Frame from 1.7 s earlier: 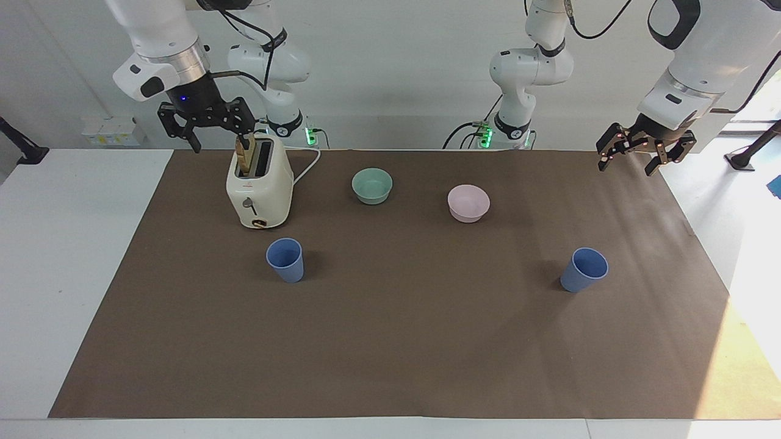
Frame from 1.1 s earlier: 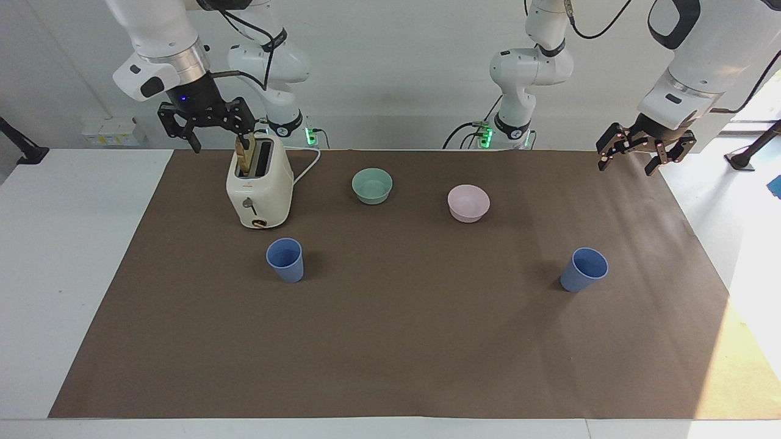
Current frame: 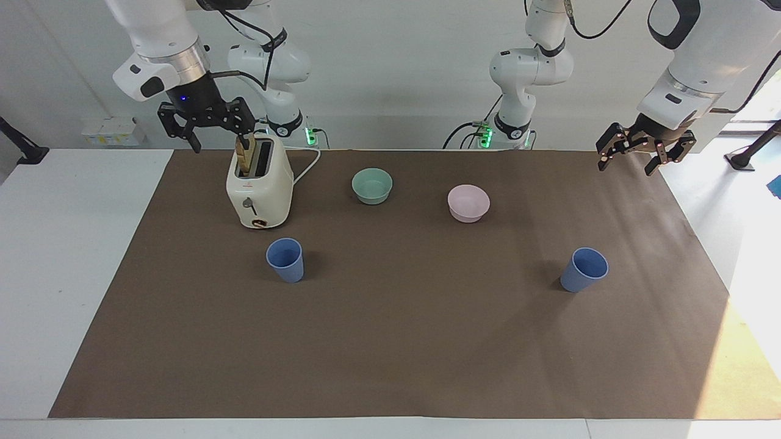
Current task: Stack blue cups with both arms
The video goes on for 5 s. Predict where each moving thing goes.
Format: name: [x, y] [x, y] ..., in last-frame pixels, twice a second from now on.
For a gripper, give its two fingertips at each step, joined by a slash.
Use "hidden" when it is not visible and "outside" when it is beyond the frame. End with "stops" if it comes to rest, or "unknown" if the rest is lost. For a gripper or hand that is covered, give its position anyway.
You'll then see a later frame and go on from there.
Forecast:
robot's left gripper: [604, 167]/[648, 171] [604, 167]/[648, 171] [604, 167]/[648, 171] [604, 167]/[648, 171] [604, 167]/[648, 171] [604, 171]/[647, 174] [597, 213]/[638, 216] [595, 246]/[630, 248] [599, 265]/[613, 266] [593, 270]/[607, 271] [595, 270]/[604, 271]

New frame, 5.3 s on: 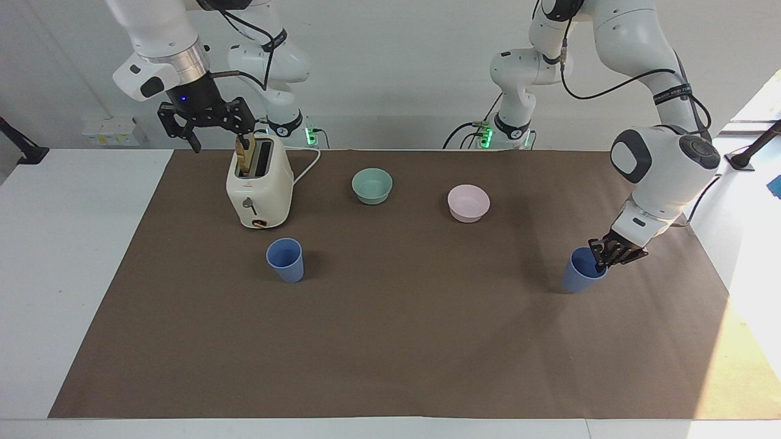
blue cup: [585, 270] [541, 259] [452, 250] [424, 246] stops
blue cup: [286, 260] [286, 260] [286, 260] [286, 260] [286, 260] [286, 260] [286, 260] [286, 260] [286, 260] [284, 258] [294, 239]
robot's left gripper: [601, 270]/[602, 270] [558, 260]/[559, 260] [464, 249]/[465, 249] [436, 246]/[443, 246] [434, 245]/[467, 245] [501, 230]/[538, 231] [574, 200]/[615, 204] [592, 175]/[635, 179] [596, 163]/[640, 166] stops
robot's right gripper: [200, 149]/[245, 147] [200, 149]/[245, 147] [200, 149]/[245, 147] [197, 149]/[242, 147] [197, 149]/[242, 147] [200, 159]/[243, 157] [216, 206]/[254, 205] [232, 239]/[268, 237] [244, 254]/[279, 251] [260, 257]/[270, 256] [277, 241]/[279, 241]

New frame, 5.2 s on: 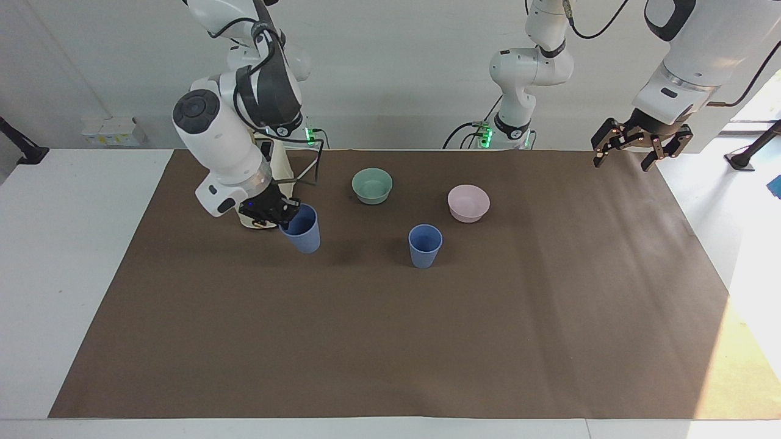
blue cup: [301, 228] [370, 190] [421, 192] [426, 209] [426, 219] [425, 226] [432, 240] stops
robot's right gripper: [284, 225]/[286, 225] [350, 184]/[353, 184] [402, 186]/[404, 186] [410, 207]/[412, 207] [407, 218]/[409, 218] [407, 221]/[409, 221] [397, 222]/[417, 223] [380, 217]/[417, 220] [318, 193]/[360, 195] [253, 172]/[301, 172] [207, 168]/[256, 171]

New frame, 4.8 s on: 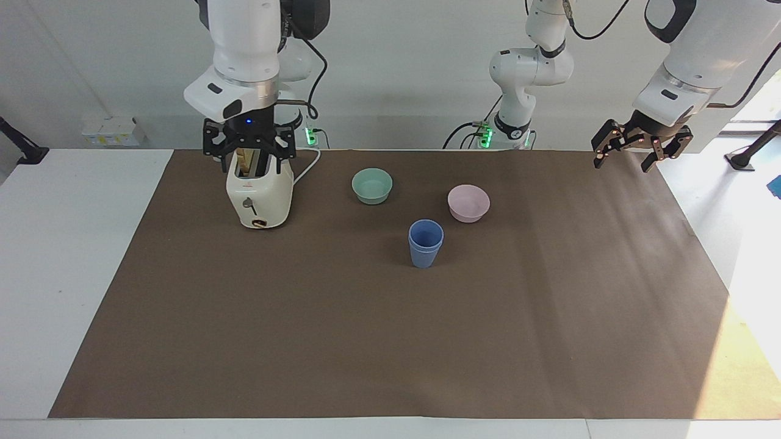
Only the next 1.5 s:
robot's right gripper: [226, 168]/[275, 170] [197, 170]/[245, 171] [182, 167]/[229, 169] [186, 172]/[233, 173]

